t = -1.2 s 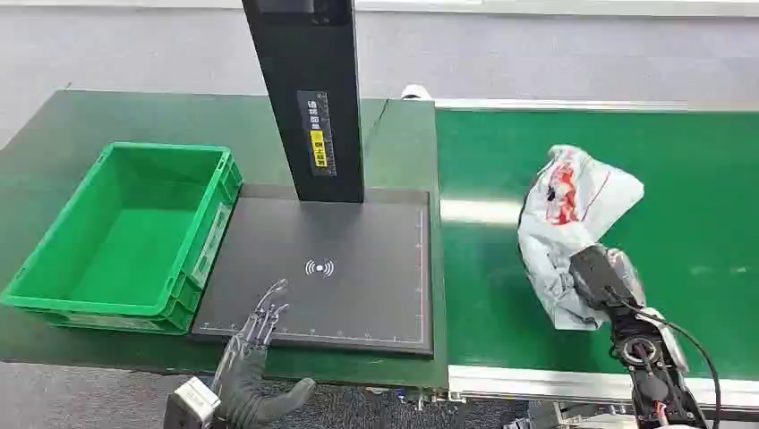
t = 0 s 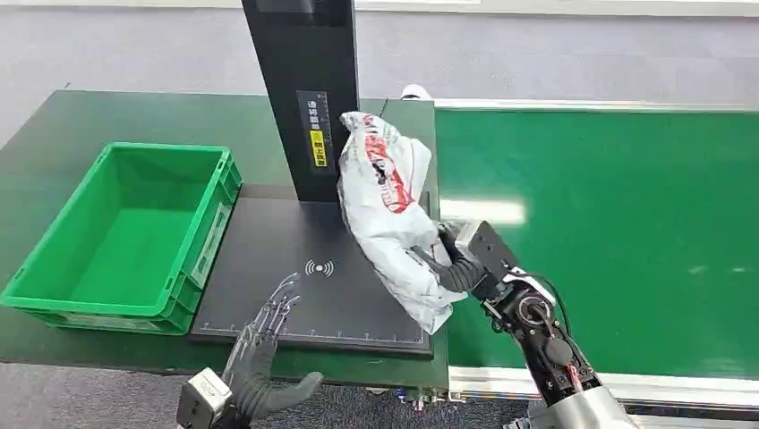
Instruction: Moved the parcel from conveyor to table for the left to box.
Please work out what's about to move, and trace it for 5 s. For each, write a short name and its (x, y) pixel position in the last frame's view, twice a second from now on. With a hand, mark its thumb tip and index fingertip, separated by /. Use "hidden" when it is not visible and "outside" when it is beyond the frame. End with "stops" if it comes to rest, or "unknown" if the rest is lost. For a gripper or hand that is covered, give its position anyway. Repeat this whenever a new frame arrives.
white plastic parcel with red print: (394, 218) (366, 243) (355, 263) (355, 263) (355, 263) (355, 263) (356, 265) (304, 249) (177, 226) (102, 203) (145, 196)
left robot hand: (318, 377)/(296, 276) (316, 375)/(294, 276) (311, 372)/(286, 274) (306, 348)/(273, 258) (342, 296)/(327, 220) (372, 290)/(383, 236) (372, 285)/(381, 260) (308, 263)/(300, 237) (179, 249)/(149, 221) (105, 220)/(69, 202) (148, 185)/(122, 179)
right robot hand: (414, 249)/(434, 229) (390, 261)/(399, 226) (397, 274)/(391, 206) (458, 260)/(458, 200) (488, 276)/(486, 214) (499, 263)/(494, 206) (504, 265)/(498, 210) (510, 271)/(506, 219) (518, 281)/(515, 229) (519, 284)/(517, 230) (512, 277)/(508, 223)

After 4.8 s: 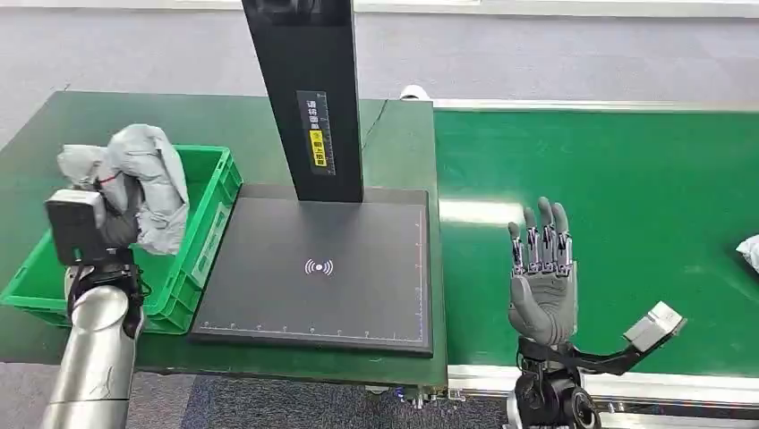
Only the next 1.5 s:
white plastic parcel with red print: (133, 188) (163, 206) (163, 204) (173, 206)
left robot hand: (133, 179)/(104, 175) (170, 194)/(149, 185) (118, 183)/(54, 165) (72, 233)/(0, 268)

